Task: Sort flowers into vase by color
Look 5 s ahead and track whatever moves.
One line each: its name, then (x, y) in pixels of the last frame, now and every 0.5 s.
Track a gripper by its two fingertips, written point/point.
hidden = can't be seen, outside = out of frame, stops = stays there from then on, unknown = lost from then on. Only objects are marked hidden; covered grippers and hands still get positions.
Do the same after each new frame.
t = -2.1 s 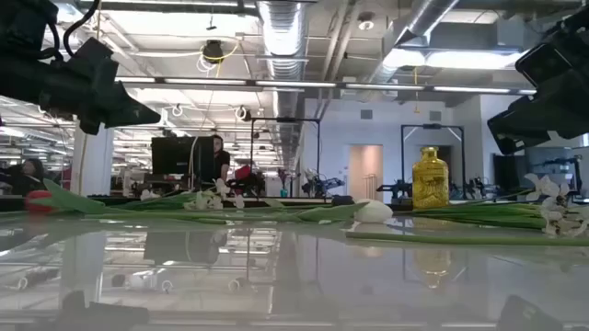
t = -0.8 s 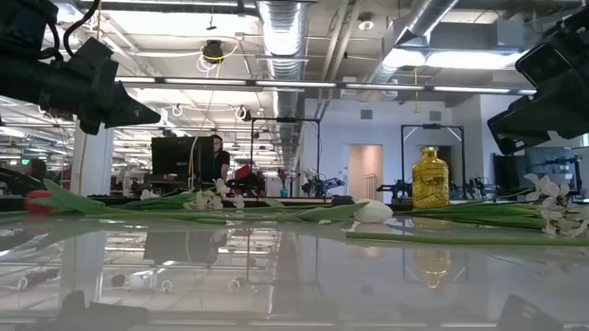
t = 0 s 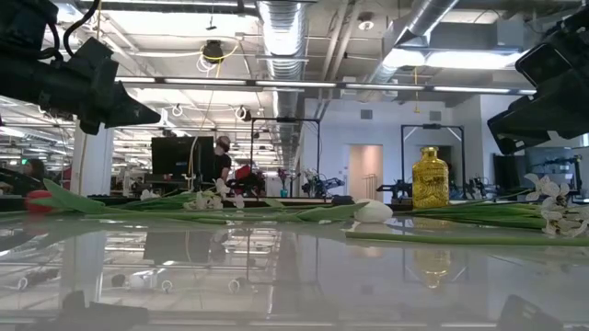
red tulip: (94, 207) (94, 207) (94, 207) (94, 207) (94, 207) (94, 207) (94, 207) (94, 207) (94, 207) (119, 198) (161, 182)
robot's left gripper: (159, 119)/(159, 119) (159, 118)/(159, 118) (162, 116)/(162, 116) (162, 111)/(162, 111) (158, 74)/(157, 73) (163, 91)/(163, 91) (171, 118)/(170, 117) (163, 127)/(163, 125) stops
robot's right gripper: (507, 130)/(496, 136) (507, 130)/(496, 136) (503, 131)/(491, 135) (478, 50)/(469, 56) (435, 40)/(429, 47) (353, 50)/(350, 56) (209, 95)/(213, 101) (117, 151)/(137, 161) (123, 200)/(147, 202) (149, 233)/(164, 231) (209, 208)/(209, 208)

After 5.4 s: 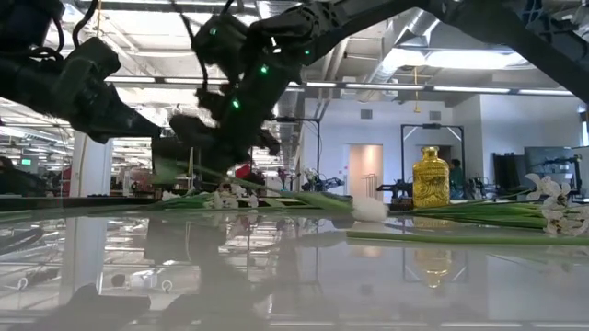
red tulip: (195, 170) (230, 99) (220, 48) (212, 28) (214, 33) (214, 39) (205, 44) (196, 50) (195, 50) (203, 48) (247, 44)
white tulip: (311, 200) (300, 210) stops
robot's left gripper: (160, 133)/(159, 132) (155, 129)/(154, 128) (169, 75)/(167, 71) (191, 36)/(178, 18) (229, 49)/(222, 28) (224, 44)/(224, 44) (211, 80)/(211, 80) (210, 79)/(210, 79) (210, 88)/(209, 88) (208, 95)/(207, 94) (192, 117)/(190, 114)
robot's right gripper: (202, 178)/(202, 178) (235, 121)/(236, 122) (221, 35)/(221, 35) outside outside (190, 2)/(195, 12) (196, 32)/(211, 53) (198, 36)/(213, 55) (171, 40)/(186, 57) (181, 59)/(182, 60) (284, 58)/(285, 58)

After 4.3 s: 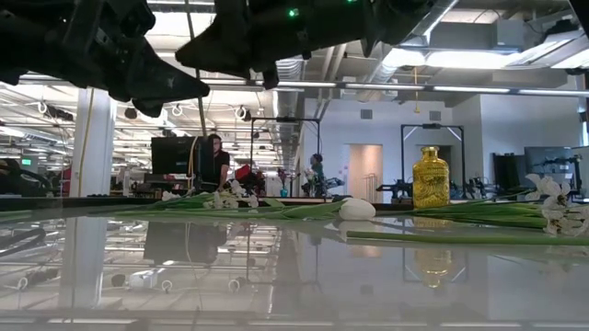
red tulip: (194, 51) (217, 44) (290, 43) (364, 42) (411, 44) (419, 49) (417, 66) (416, 87) (421, 113) (413, 114) (413, 114)
robot's left gripper: (209, 90)/(209, 90) (201, 111)/(198, 108) (185, 111)/(182, 107) (179, 82)/(170, 74) (167, 72)/(160, 62) (163, 75)/(155, 66) (163, 79)/(155, 70) stops
robot's right gripper: (179, 55)/(183, 59) (224, 58)/(224, 58) (341, 38)/(342, 39) (387, 57)/(388, 58) (399, 67)/(400, 67) (408, 92)/(409, 92) (414, 104)/(415, 104) (410, 121)/(415, 121) (422, 131)/(433, 133) (423, 103)/(431, 115) (394, 76)/(399, 94)

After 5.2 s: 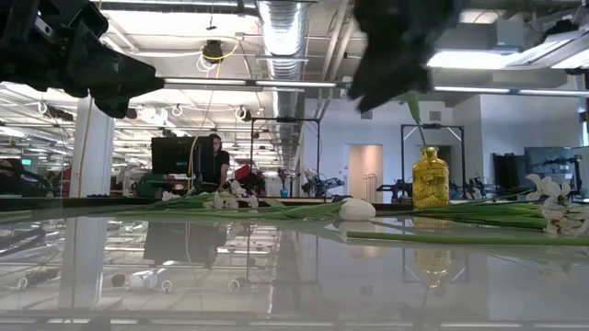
black tulip: (283, 204) (283, 204) (283, 204) (283, 204) (283, 204) (283, 204) (283, 204) (281, 204) (280, 204) (289, 205) (297, 206)
robot's right gripper: (347, 101)/(358, 114) (226, 134)/(237, 139) (242, 193)/(248, 190) (218, 184)/(221, 181) (199, 208)/(204, 204) (208, 213)/(211, 211) (202, 216)/(202, 216) (190, 195)/(191, 194) (197, 191)/(202, 192) (193, 216)/(199, 215) (195, 214)/(195, 214)

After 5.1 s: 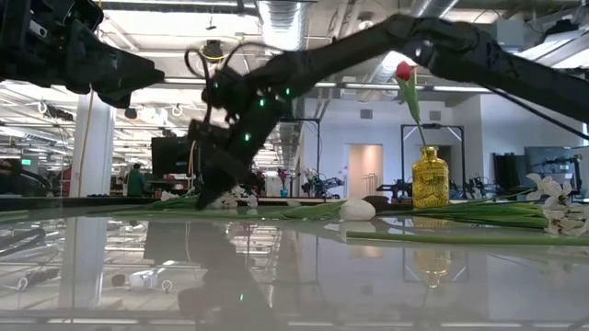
black tulip: (299, 206) (280, 130) (249, 93) (209, 107) (208, 105) (205, 101) (189, 86) (179, 84) (183, 80) (208, 32) hidden
robot's left gripper: (163, 74)/(155, 67) (160, 73)/(150, 66) (177, 47)/(164, 30) (189, 27)/(170, 3) (195, 41)/(191, 37) (193, 45)/(193, 45) (172, 10)/(172, 10) (177, 29)/(177, 29) (181, 38)/(177, 32) (181, 52)/(170, 33) (168, 50)/(153, 30)
robot's right gripper: (194, 203)/(194, 203) (196, 47)/(196, 47) outside outside outside outside (193, 21)/outside (165, 28)/outside (176, 49)/(175, 48) (279, 96)/(278, 96) (332, 25)/(331, 25)

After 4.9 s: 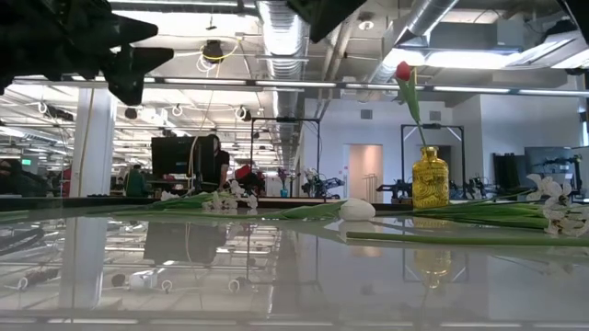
black tulip: hidden (385, 38) (412, 45) (422, 61) (430, 76) (435, 86) (441, 97) (445, 106) (443, 106) (437, 105) (434, 107)
robot's left gripper: (172, 50)/(158, 31) (159, 46)/(139, 22) (168, 59)/(156, 39) (173, 65)/(164, 46) (173, 73)/(165, 55) (172, 71)/(164, 54) (172, 72)/(164, 54) (172, 72)/(164, 55) stops
robot's right gripper: (321, 38)/(321, 38) (370, 31)/(370, 31) (406, 75)/(406, 76) (417, 85)/(418, 85) (418, 87)/(419, 88) (420, 107)/(421, 108) (419, 113)/(425, 118) (446, 103)/(458, 113) (452, 57)/(461, 80) outside/(437, 14) outside

